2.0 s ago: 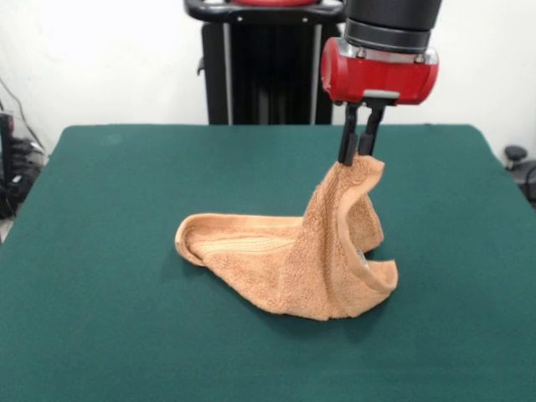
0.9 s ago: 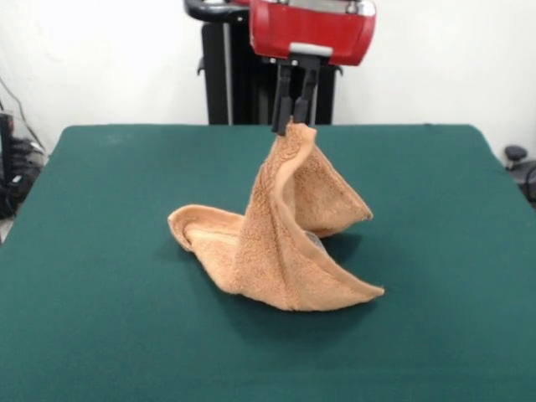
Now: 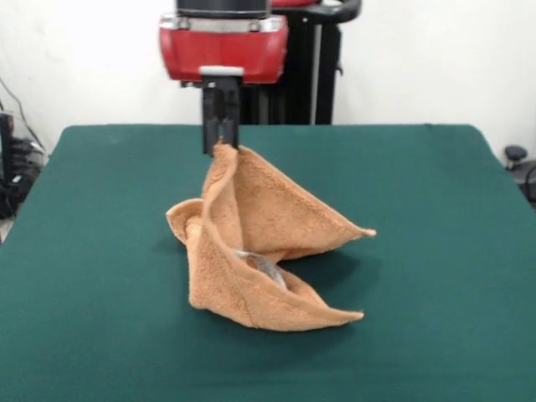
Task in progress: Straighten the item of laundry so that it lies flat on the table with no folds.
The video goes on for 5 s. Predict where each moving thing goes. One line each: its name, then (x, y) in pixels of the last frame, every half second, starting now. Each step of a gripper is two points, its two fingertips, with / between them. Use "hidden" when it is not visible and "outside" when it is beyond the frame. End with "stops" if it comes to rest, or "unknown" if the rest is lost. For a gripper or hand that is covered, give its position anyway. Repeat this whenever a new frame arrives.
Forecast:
orange towel: (255, 245) (237, 254) (234, 258) (238, 267) (236, 270) (236, 271) (254, 281) (260, 281) (258, 279) (256, 279) (252, 282)
gripper: (228, 156)/(228, 156) (174, 165)/(174, 165) (168, 172)/(168, 172) (180, 186)/(180, 186) (182, 196)/(182, 196) (186, 198)/(186, 198) (244, 208)/(244, 208) (288, 209)/(288, 209) (281, 204)/(281, 204) (266, 205)/(266, 205) (232, 217)/(232, 217)

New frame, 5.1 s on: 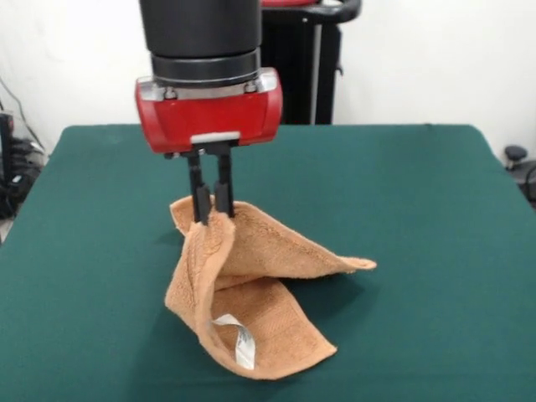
orange towel: (251, 283) (240, 283) (227, 284) (208, 286) (186, 288) (167, 290) (161, 288) (167, 291) stops
gripper: (225, 220)/(225, 220) (182, 232)/(182, 232) (150, 244)/(150, 244) (112, 255)/(112, 255) (67, 273)/(67, 273) (29, 291)/(29, 291) (24, 293)/(24, 293) (36, 296)/(36, 296) stops

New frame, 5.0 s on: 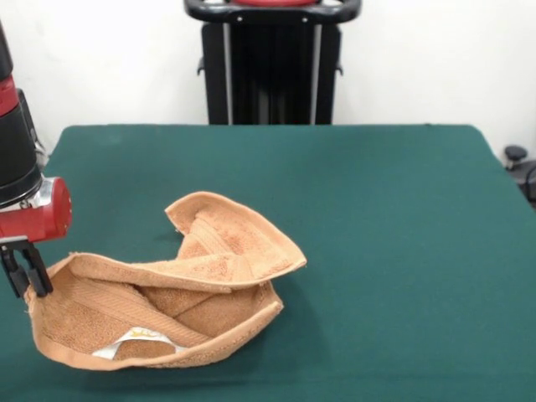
gripper: (39, 297)/(39, 297) (38, 297)/(38, 297) (38, 297)/(38, 297) (37, 297)/(37, 297) (38, 296)/(38, 296) (43, 284)/(43, 284) (53, 275)/(53, 275) (64, 284)/(64, 284) (47, 290)/(47, 290) (41, 292)/(41, 292) (39, 292)/(39, 292)

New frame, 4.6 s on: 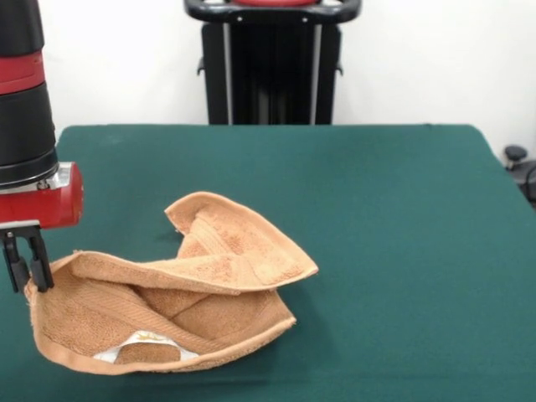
gripper: (40, 292)/(40, 292) (38, 293)/(38, 293) (35, 293)/(35, 293) (31, 294)/(31, 294) (30, 294)/(30, 294) (30, 294)/(30, 294) (32, 293)/(28, 294) (50, 290)/(1, 296) (45, 289)/outside (48, 283)/outside (133, 262)/(86, 265)

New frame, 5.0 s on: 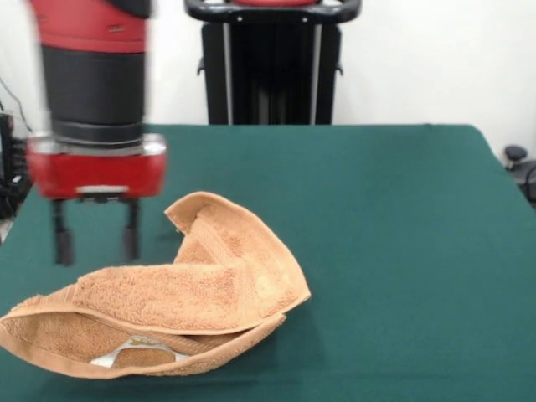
gripper: (133, 262)/(86, 265) (260, 256)/(216, 257) (229, 249)/(184, 247) (191, 243)/(145, 239) (187, 238)/(142, 233) (210, 237)/(166, 233) (233, 235)/(189, 231) (244, 236)/(200, 232) (265, 237)/(220, 234) (278, 246)/(235, 244) (309, 258)/(268, 258)

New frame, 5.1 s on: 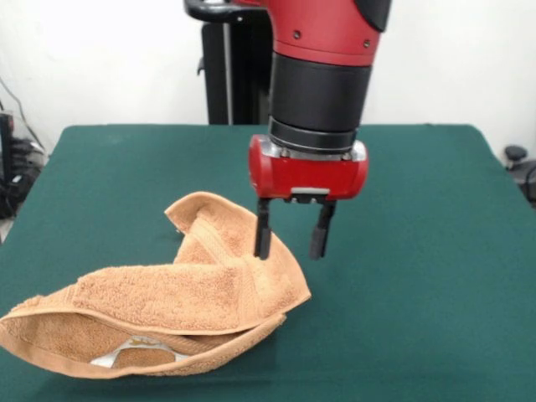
orange towel: (167, 300) (167, 300) (167, 300) (167, 300) (167, 300) (168, 300) (169, 300) (169, 300) (168, 300) (165, 301) (157, 308)
gripper: (314, 260)/(274, 259) (339, 263)/(300, 264) (341, 264)/(301, 264) (338, 267)/(297, 267) (332, 285)/(294, 286) (329, 292)/(293, 293) (318, 291)/(282, 291) (298, 291)/(298, 291) (298, 288)/(298, 288) (294, 287)/(294, 287) (225, 250)/(225, 250)

